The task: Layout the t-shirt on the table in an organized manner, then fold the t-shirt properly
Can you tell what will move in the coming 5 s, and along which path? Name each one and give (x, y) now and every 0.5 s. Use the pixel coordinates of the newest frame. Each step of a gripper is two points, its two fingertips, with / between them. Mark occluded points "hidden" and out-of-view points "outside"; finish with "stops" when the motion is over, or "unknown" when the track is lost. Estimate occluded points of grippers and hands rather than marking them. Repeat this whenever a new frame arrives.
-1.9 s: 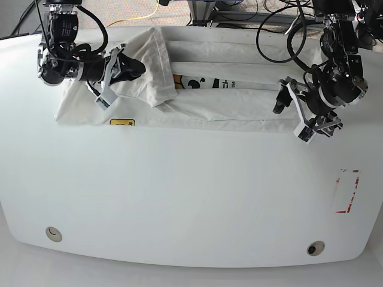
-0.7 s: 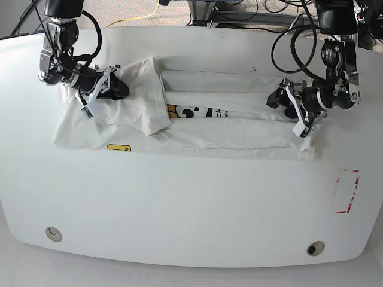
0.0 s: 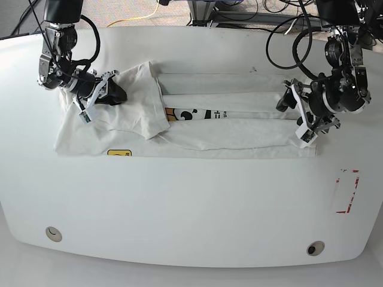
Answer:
robot's left gripper: (296, 125)/(279, 112) (312, 117)/(290, 101) (315, 115)/(292, 102) (306, 112)/(297, 106) (306, 110)/(305, 109) (324, 124)/(323, 123) (331, 125)/(330, 124) (355, 131)/(340, 122) (373, 143)/(357, 138) (342, 129)/(329, 128) (335, 134)/(324, 134)

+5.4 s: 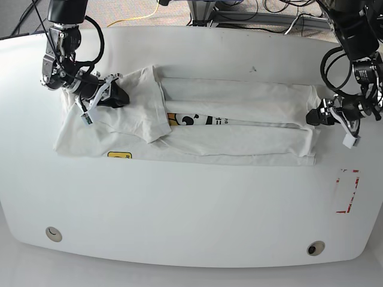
white printed t-shirt: (185, 120) (185, 120) (184, 120) (184, 120) (183, 120) (179, 119) (168, 119) (163, 119) (168, 119) (171, 119) (165, 120)
robot's left gripper: (321, 128)/(310, 128) (309, 131)/(298, 131) (300, 136)/(289, 137) (288, 134)/(287, 134) (293, 139)/(293, 139) (268, 136)/(267, 136) (232, 140)/(231, 139) (212, 140)/(211, 139) (252, 135)/(252, 135) (262, 143)/(261, 143) (224, 143)/(223, 142)

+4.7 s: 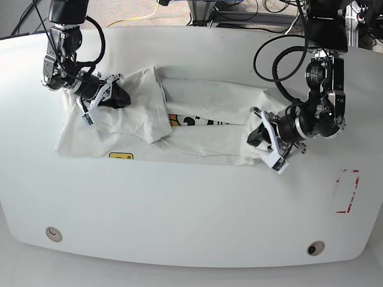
white printed t-shirt: (172, 120) (160, 120) (154, 120) (151, 121) (152, 123) (152, 124) stops
robot's left gripper: (247, 148)/(246, 148) (214, 142)/(213, 142) (203, 144)/(192, 137) (183, 149)/(164, 133) (191, 157)/(173, 138) (218, 134)/(202, 115) (229, 118)/(212, 99) (241, 127)/(222, 108) (236, 123)/(218, 103) (234, 115)/(228, 109) (234, 115)/(233, 113)

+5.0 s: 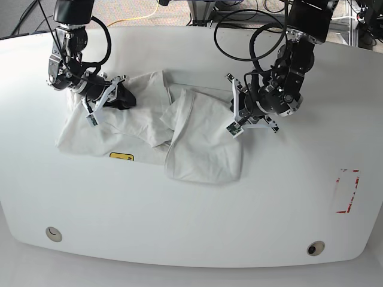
white printed t-shirt: (154, 126) (158, 123) (159, 123) (159, 123) (160, 123) (160, 123) (160, 123) (165, 121) (168, 120) stops
robot's left gripper: (234, 115)/(233, 113) (244, 108)/(243, 106) (247, 115)/(239, 105) (254, 140)/(236, 118) (254, 155)/(235, 141) (240, 141)/(236, 139) (242, 138)/(238, 136) (250, 137)/(246, 134) (252, 132)/(249, 130) (252, 132)/(248, 130) (249, 131)/(246, 128)
robot's right gripper: (132, 100)/(127, 101) (132, 100)/(128, 101) (133, 100)/(129, 101) (133, 100)/(129, 101) (135, 101)/(131, 103) (136, 102)/(131, 104) (124, 109)/(96, 119) (85, 116)/(59, 114) (102, 118)/(80, 113) (123, 122)/(104, 118) (113, 117)/(110, 117)

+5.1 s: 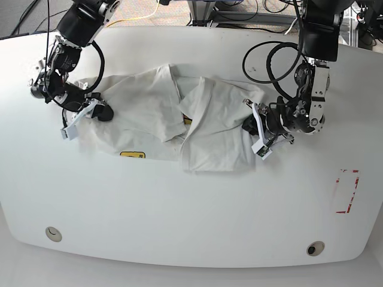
white printed t-shirt: (167, 119) (159, 120) (170, 119) (175, 118) (175, 117) (175, 116) (175, 114) (176, 114) (176, 114) (181, 114) (196, 118)
robot's left gripper: (246, 129)/(242, 127) (225, 126)/(222, 123) (211, 123)/(208, 119) (209, 123)/(206, 120) (209, 123)/(206, 121) (207, 124)/(203, 121) (206, 124)/(203, 121) (206, 124)/(203, 121) (206, 124)/(203, 121) (209, 128)/(205, 126) (227, 147)/(223, 145)
robot's right gripper: (108, 120)/(105, 120) (104, 135)/(100, 137) (136, 132)/(132, 135) (167, 135)/(163, 138) (193, 117)/(168, 144) (215, 100)/(193, 135) (207, 89)/(192, 128) (187, 83)/(181, 124) (171, 96)/(166, 137) (184, 109)/(176, 152) (191, 95)/(185, 138)

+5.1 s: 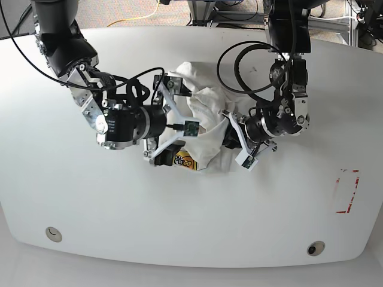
robot's left gripper: (226, 149)/(222, 147) (226, 148)/(222, 145) (229, 149)/(225, 146) (238, 152)/(224, 142) (251, 152)/(235, 142) (258, 158)/(242, 148) (271, 161)/(255, 150) (278, 154)/(262, 144) (281, 151)/(264, 139) (293, 153)/(276, 142) (314, 163)/(297, 153)
robot's right gripper: (188, 100)/(180, 142) (180, 117)/(166, 157) (184, 112)/(169, 148) (190, 121)/(171, 155) (198, 119)/(178, 153) (198, 122)/(184, 143) (195, 133)/(194, 135) (214, 158)/(212, 160) (222, 175)/(209, 194) (225, 161)/(204, 198) (226, 115)/(205, 150)

